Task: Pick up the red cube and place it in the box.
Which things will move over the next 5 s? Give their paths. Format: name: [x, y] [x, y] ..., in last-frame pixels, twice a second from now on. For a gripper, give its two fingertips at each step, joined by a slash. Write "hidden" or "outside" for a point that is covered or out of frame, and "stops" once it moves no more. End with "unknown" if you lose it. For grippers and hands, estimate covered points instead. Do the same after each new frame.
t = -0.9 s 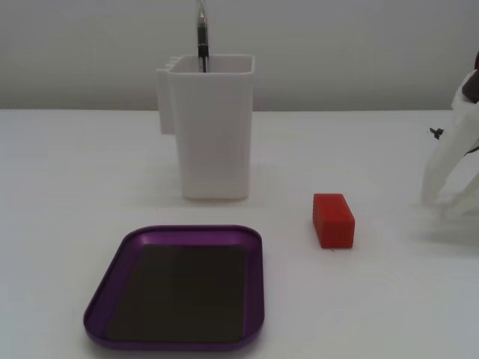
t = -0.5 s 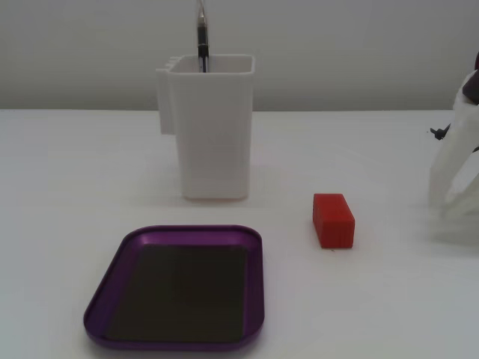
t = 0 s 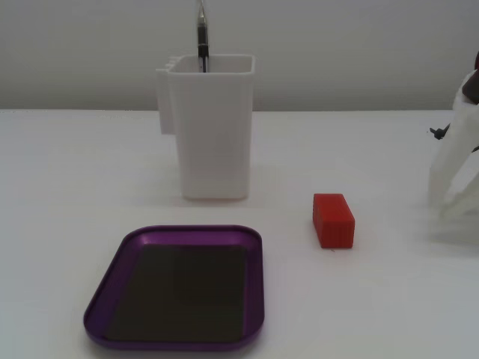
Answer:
red block: [333, 220] [333, 220] [333, 220] [333, 220] [333, 220] [333, 220] [344, 222] [353, 221] [354, 178] [261, 201] [215, 237]
white robot gripper: [434, 207]/[442, 218] [403, 157]/[421, 176] [316, 174]/[387, 191] [274, 198]/[362, 210] [270, 209]/[355, 218] [271, 212]/[356, 219] [311, 223]/[363, 220] [322, 224]/[369, 219] [302, 179]/[359, 181] [217, 199]/[276, 207] [185, 233]/[239, 243]

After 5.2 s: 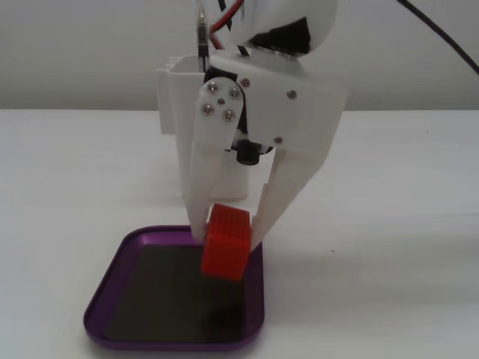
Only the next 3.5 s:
red block: [226, 242] [221, 258] [216, 273] [213, 282] stops
white robot gripper: [198, 239]/[249, 249] [190, 248]/[246, 259] [182, 258]/[243, 269] [202, 244]/[274, 255] [264, 193]/[354, 205] [326, 142]/[435, 155] [366, 157]/[473, 172] [370, 176]/[467, 205]

